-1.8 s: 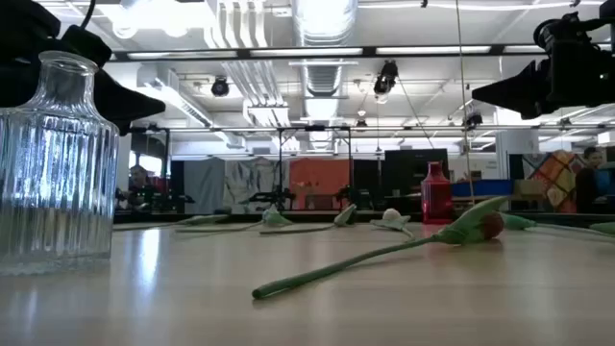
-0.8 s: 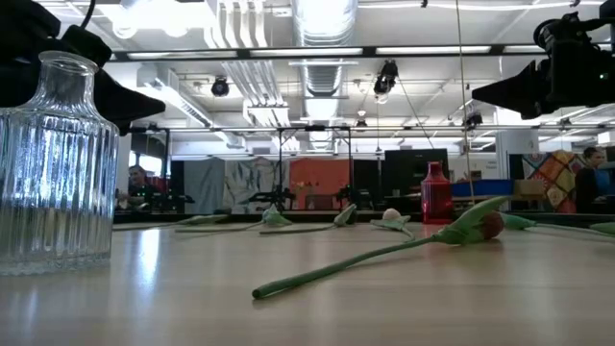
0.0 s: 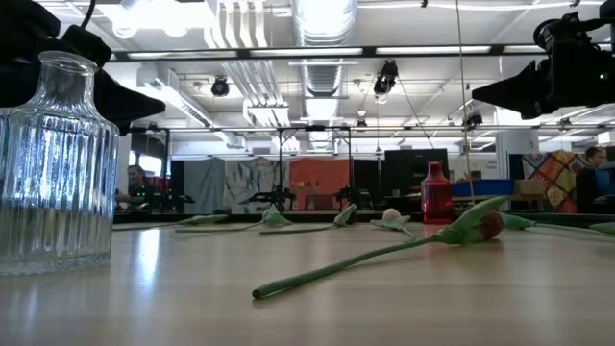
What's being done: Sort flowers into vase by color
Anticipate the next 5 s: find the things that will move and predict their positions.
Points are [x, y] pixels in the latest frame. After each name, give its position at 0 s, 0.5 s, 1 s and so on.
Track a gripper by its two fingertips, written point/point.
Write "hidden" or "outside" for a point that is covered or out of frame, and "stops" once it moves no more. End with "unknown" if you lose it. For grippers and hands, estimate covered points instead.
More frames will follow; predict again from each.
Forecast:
dark purple tulip: [188, 222] [188, 222] [188, 222] [188, 222] [188, 222] [188, 222] [188, 222] [188, 222] [189, 219] [200, 191] [221, 122]
robot's left gripper: [163, 109]/[163, 109] [168, 116]/[168, 116] [168, 116]/[168, 116] [170, 99]/[170, 99] [173, 98]/[173, 98] [179, 133]/[179, 133] [186, 184]/[188, 183] [196, 207]/[200, 208] [196, 220]/[200, 220] [214, 184]/[214, 184] [240, 85]/[240, 85]

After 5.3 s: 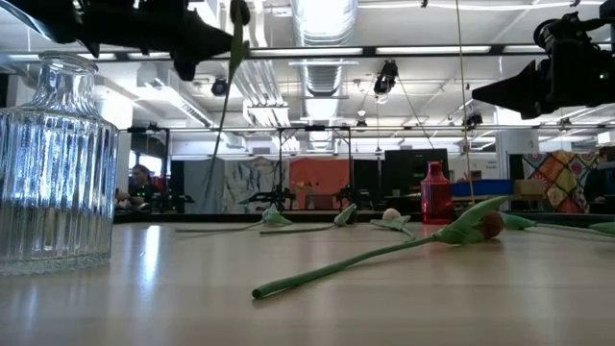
dark purple tulip: [231, 77] [206, 55] [181, 32] [150, 11] [110, 9] [92, 9] [89, 10] [92, 13] [90, 26] [87, 34] [84, 40]
robot's left gripper: [237, 42]/[237, 42] outside outside outside outside outside outside outside outside outside outside

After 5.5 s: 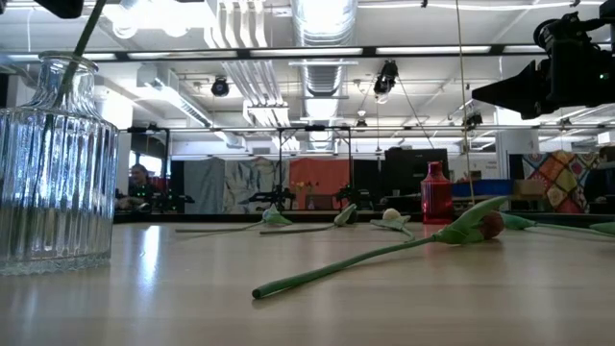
peach tulip: [395, 223] [395, 223] [395, 223] [395, 223] [395, 223] [395, 223] [395, 223] [395, 225] [406, 176] [420, 114] [427, 72]
red tulip: [415, 243] [415, 243] [415, 243] [415, 243] [415, 243] [415, 243] [415, 243] [415, 243] [457, 243] [509, 242] [541, 243]
robot's left gripper: outside [161, 13]/[161, 12] [178, 66]/[178, 66] [184, 92]/[184, 92] [195, 105]/[195, 105] [197, 116]/[197, 116] stops
robot's right gripper: [473, 102]/[473, 102] [473, 102]/[473, 102] [473, 101]/[473, 101] [470, 91]/[470, 91] [453, 136]/[456, 141] [411, 165]/[424, 171] [391, 204]/[408, 205] [389, 225]/[400, 224] [392, 170]/[392, 170] [417, 82]/[417, 82] [418, 44]/[418, 44]

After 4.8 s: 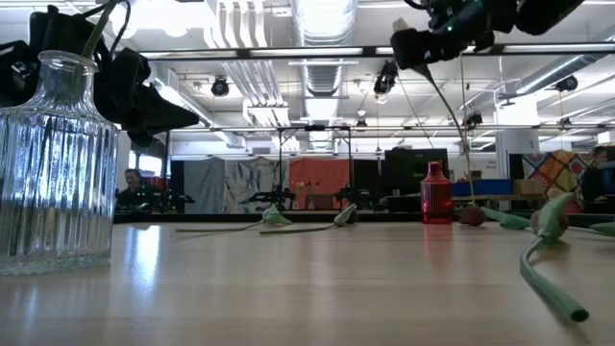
peach tulip: [429, 77] [426, 69] [425, 79] [421, 88] [423, 101] [425, 112] [423, 118] [419, 124] [415, 130] stops
robot's right gripper: [417, 57]/[418, 57] [418, 42]/[419, 42] [417, 56]/[417, 56] [413, 62]/[413, 62] [415, 77]/[415, 77] [418, 88]/[418, 88] [413, 93]/[421, 93] [408, 101]/[423, 100] [418, 86]/[431, 87] [459, 111]/[459, 111] [546, 137]/[547, 137]

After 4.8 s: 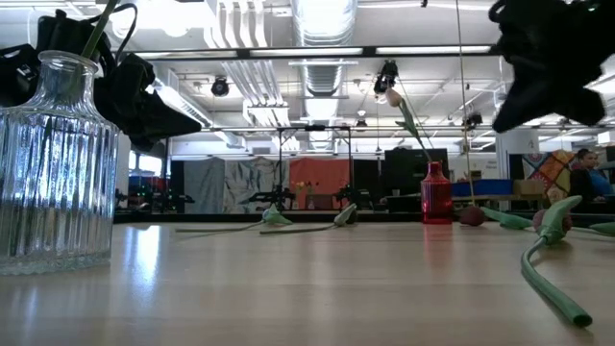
red tulip: [542, 243] [542, 243] [542, 243] [541, 243] [539, 244] [516, 244] [493, 243] stops
white tulip: [607, 229] [607, 229] [607, 229] [605, 228] [596, 222] [529, 143] [461, 63] [483, 46] [480, 46] [452, 56] [425, 65]
robot's left gripper: [199, 127]/[199, 127] [199, 127]/[199, 127] [199, 127]/[199, 127] [199, 128]/[199, 128] [198, 126]/[198, 126] [200, 121]/[200, 121] [200, 119]/[200, 119] [201, 114]/[201, 114] stops
robot's right gripper: [501, 127]/[502, 127] outside outside outside outside [540, 107]/[541, 108] [455, 48]/[456, 48] [478, 16]/[478, 16] [469, 35]/[470, 35] [405, 48]/[405, 48] [413, 51]/[413, 51]

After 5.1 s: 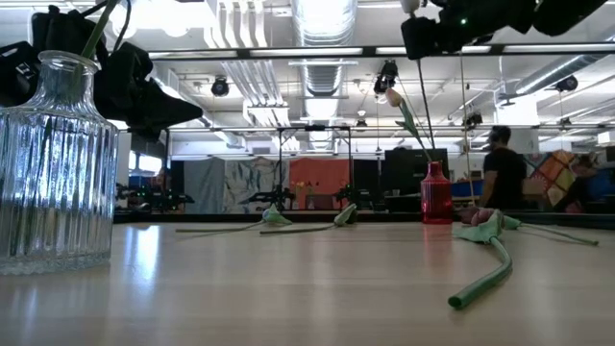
white tulip: [420, 67] [426, 70] [431, 84] [433, 108] [433, 121] stops
cream white tulip: [259, 223] [259, 223] [259, 223] [259, 223] [259, 223] [259, 223] [259, 223] [259, 223] [259, 223] [253, 186] [246, 149]
robot's left gripper: [201, 113]/[201, 113] [201, 113]/[201, 113] [201, 113]/[201, 113] [200, 116]/[200, 116] [204, 114]/[204, 114] [230, 123]/[230, 123] [247, 161]/[247, 161] [251, 191]/[257, 189] [260, 212]/[268, 213] [264, 221]/[266, 222] [257, 179]/[257, 179]
robot's right gripper: [416, 47]/[416, 47] [424, 50]/[424, 50] [428, 65]/[431, 65] [428, 88]/[438, 88] [424, 93]/[442, 90] [421, 77]/[440, 72] [423, 45]/[441, 42] [422, 28]/[439, 27] [422, 29]/[439, 27] [423, 31]/[439, 29] [435, 8]/[449, 10]

